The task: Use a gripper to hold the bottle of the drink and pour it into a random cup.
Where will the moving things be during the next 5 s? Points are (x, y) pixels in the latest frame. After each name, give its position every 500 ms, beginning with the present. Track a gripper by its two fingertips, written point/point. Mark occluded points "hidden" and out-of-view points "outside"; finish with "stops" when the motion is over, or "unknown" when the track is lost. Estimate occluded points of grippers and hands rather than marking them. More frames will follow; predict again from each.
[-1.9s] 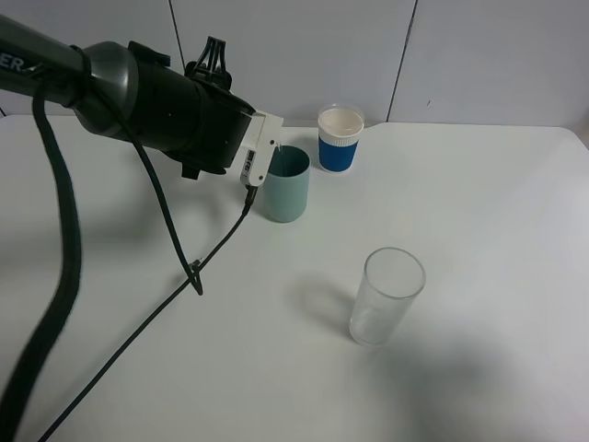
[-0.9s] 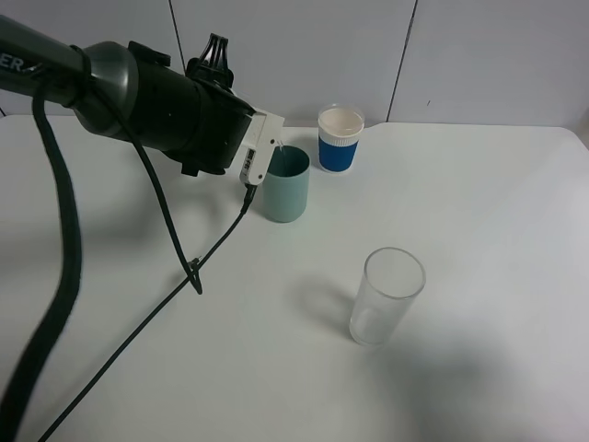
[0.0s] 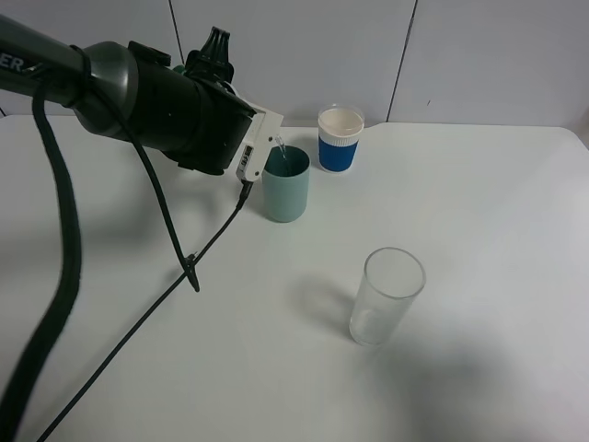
clear plastic bottle with green label: (208, 98) (208, 97) (208, 96) (208, 95) (208, 94) (208, 92) (207, 89) (207, 85) (207, 82) (206, 78) (206, 74)
black gripper: (196, 57)/(181, 101) (196, 55)/(181, 99) (196, 55)/(181, 99) (196, 54)/(180, 99) (196, 54)/(180, 98) (196, 50)/(179, 95) (197, 46)/(178, 90) (197, 42)/(177, 86) (198, 39)/(176, 82) (198, 34)/(175, 77) (199, 31)/(174, 73)

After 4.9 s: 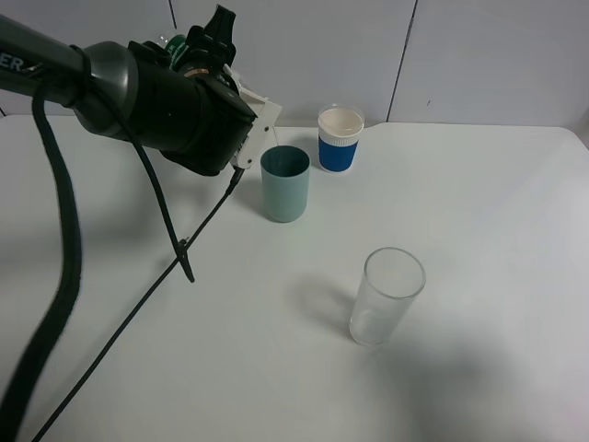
clear plastic bottle with green label: (206, 75) (205, 72) (205, 71) (207, 77) (217, 92) (250, 96) (253, 78) (250, 57) (235, 56) (207, 76) (179, 96)
black gripper: (199, 31)/(174, 74) (199, 29)/(173, 71) (198, 27)/(172, 70) (197, 35)/(176, 78) (202, 54)/(192, 100) (247, 51)/(250, 119) (262, 58)/(254, 95) (271, 66)/(249, 65) (264, 79)/(235, 59) (239, 97)/(211, 77) (212, 117)/(187, 96)

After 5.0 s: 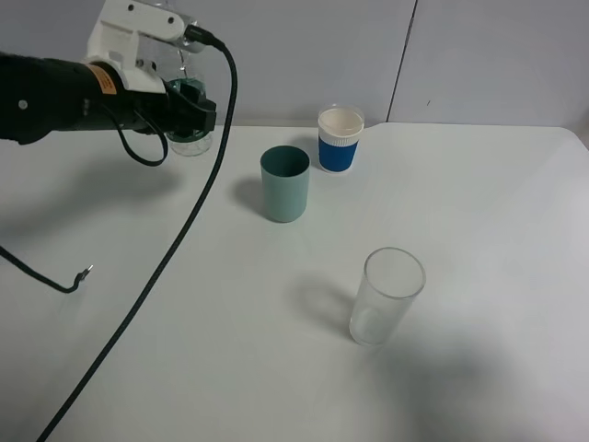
clear plastic bottle with green label: (181, 94) (141, 114) (145, 158) (162, 181) (171, 187) (178, 190) (177, 192) stops
black gripper: (215, 114)/(190, 94) (181, 140)/(156, 119) (183, 183)/(161, 162) (198, 203)/(176, 182) (205, 210)/(181, 189) (205, 215)/(171, 194) (206, 215)/(174, 194) (210, 215)/(173, 190) (210, 215)/(161, 182) (183, 208)/(122, 183) (122, 180)/(59, 167)

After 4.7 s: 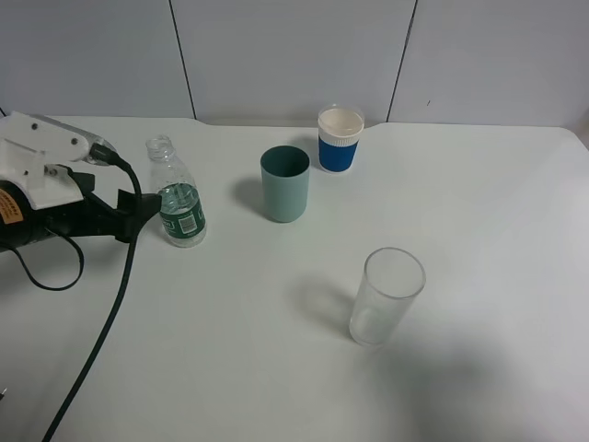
black gripper: (162, 201)/(95, 180) (90, 164)/(30, 157) outside outside outside outside outside outside outside outside outside

